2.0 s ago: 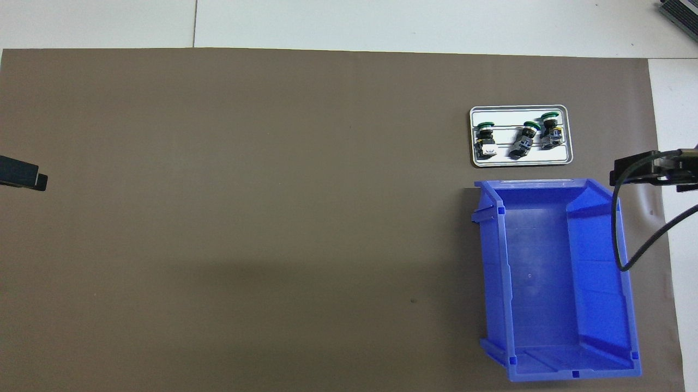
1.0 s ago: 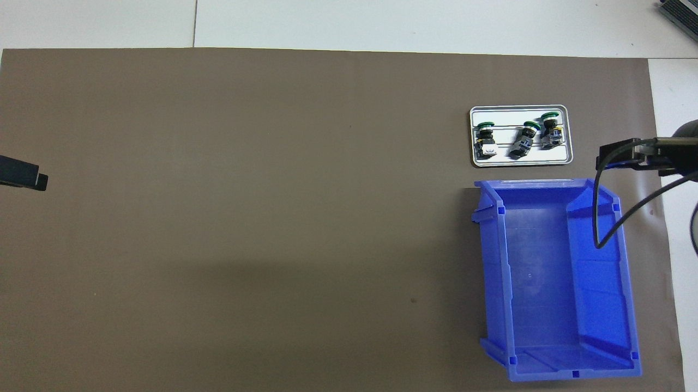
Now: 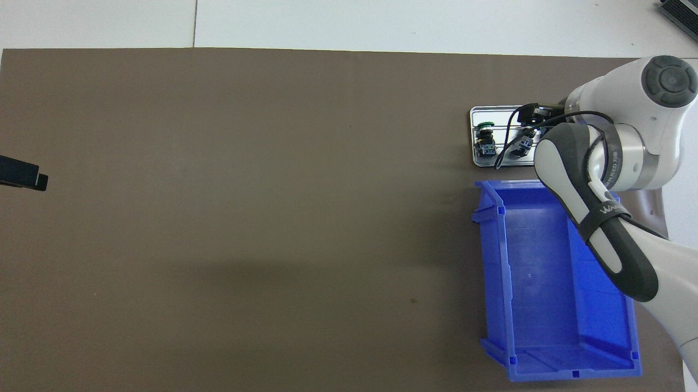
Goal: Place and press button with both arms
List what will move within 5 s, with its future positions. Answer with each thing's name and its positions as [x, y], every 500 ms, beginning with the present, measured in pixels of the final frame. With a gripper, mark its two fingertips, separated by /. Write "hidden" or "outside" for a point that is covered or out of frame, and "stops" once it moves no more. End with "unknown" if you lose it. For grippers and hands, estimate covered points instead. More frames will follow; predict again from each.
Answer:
green push button: [525, 139] [525, 139] hidden hidden [522, 98] [440, 106] hidden hidden hidden hidden [318, 218]
robot's left gripper: [37, 182]/outside [37, 182]/outside [37, 182]/outside [37, 182]/outside [37, 182]/outside [37, 182]/outside [37, 182]/outside [37, 182]/outside [37, 182]/outside [37, 182]/outside [79, 168]/[16, 156]
robot's right gripper: [564, 131]/[524, 123] [547, 139]/[511, 128] [538, 146]/[508, 136] [529, 137]/[517, 133] [530, 103]/[520, 93] [439, 112]/[434, 97] [340, 170]/[339, 155] [317, 210]/[316, 197] [319, 224]/[318, 209] [330, 217]/[321, 178] [419, 161]/[392, 122]

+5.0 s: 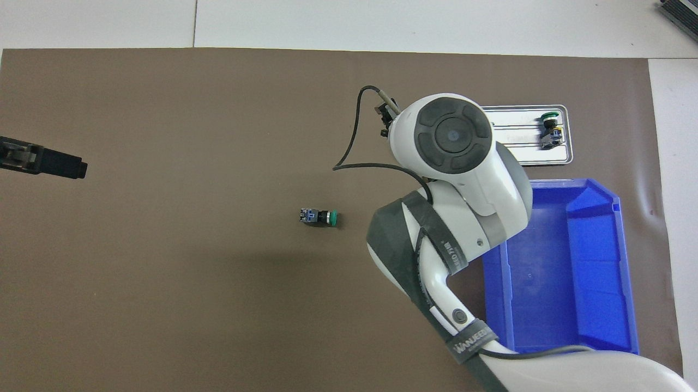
green push button: [318, 218] [318, 218] [318, 218] [318, 218] hidden hidden hidden hidden hidden [284, 193] [270, 187]
robot's left gripper: [77, 169]/[14, 157] [158, 186]/[113, 150] [214, 210]/[191, 163] [292, 229]/[283, 186] [319, 230]/[314, 189] [332, 226]/[328, 189] [339, 236]/[336, 204] [336, 224]/[335, 208] [333, 216]/[330, 200] [292, 195]/[287, 179] [281, 190]/[275, 175]
robot's right gripper: [417, 162]/[390, 122] [566, 137]/[520, 111] [682, 163]/[623, 144] [693, 189]/[632, 174] [686, 194]/[623, 185] [681, 192]/[617, 187] stops

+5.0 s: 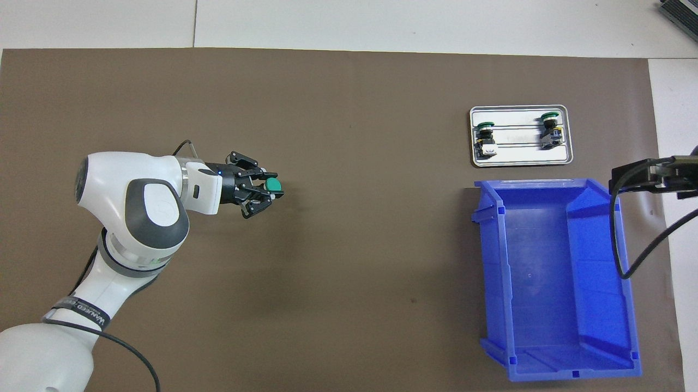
green push button: [269, 187] [291, 187] [304, 202] [307, 216] [295, 224] stops
robot's left gripper: [280, 191]/[275, 175] [300, 188]/[292, 173] [311, 204]/[304, 188] [314, 219]/[307, 203] [302, 224]/[293, 204] [288, 228]/[278, 202] [284, 235]/[274, 204] [247, 225]/[237, 196] [228, 217]/[215, 190] [204, 207]/[187, 182] [184, 193]/[160, 170]

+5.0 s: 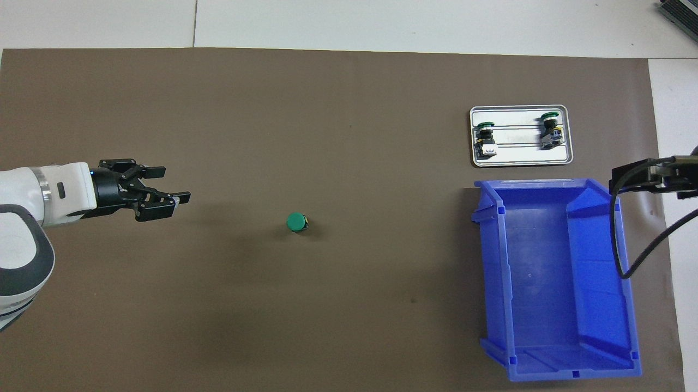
robot's left gripper: [185, 193]/[161, 170] [207, 188]/[173, 173] [240, 212]/[238, 211] [282, 221]/[282, 221] [295, 218]/[295, 218] [297, 220]/[296, 220] [295, 214]/[294, 214] [238, 193]/[230, 192] [161, 186]/[109, 180] [74, 184]/[11, 175] [67, 178]/[3, 169]

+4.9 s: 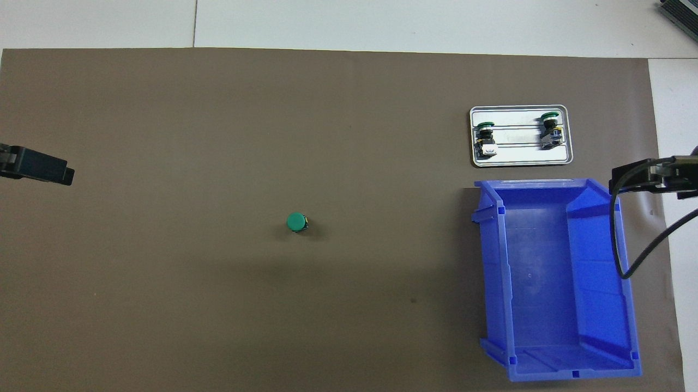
green push button: [298, 222] [298, 222] [298, 222] hidden hidden hidden hidden hidden hidden [510, 168] [554, 204]
robot's left gripper: [64, 176]/outside [79, 187]/[18, 179] [79, 188]/[17, 180] [74, 189]/[12, 182] stops
robot's right gripper: [679, 192]/[615, 187] [614, 181]/[555, 176] [431, 192]/[379, 184] [335, 208]/[289, 205] [320, 212]/[280, 216] [315, 219]/[275, 224] [311, 216]/[284, 220] [305, 212]/[290, 215] [364, 172]/[346, 174] [506, 157]/[487, 158] [572, 197]/[555, 200]

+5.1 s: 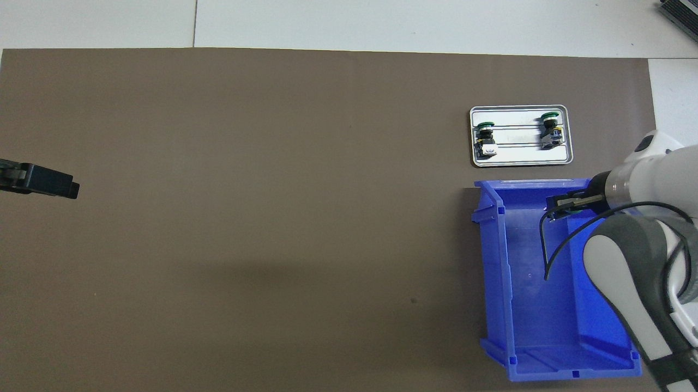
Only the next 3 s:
green push button: [560, 209] [540, 229] [534, 233] stops
robot's right gripper: [569, 202]/[552, 204] [547, 220]/[531, 222] [553, 225]/[528, 229] [583, 208]/[539, 210] [646, 189]/[591, 184] outside/[650, 187] outside/[638, 184]

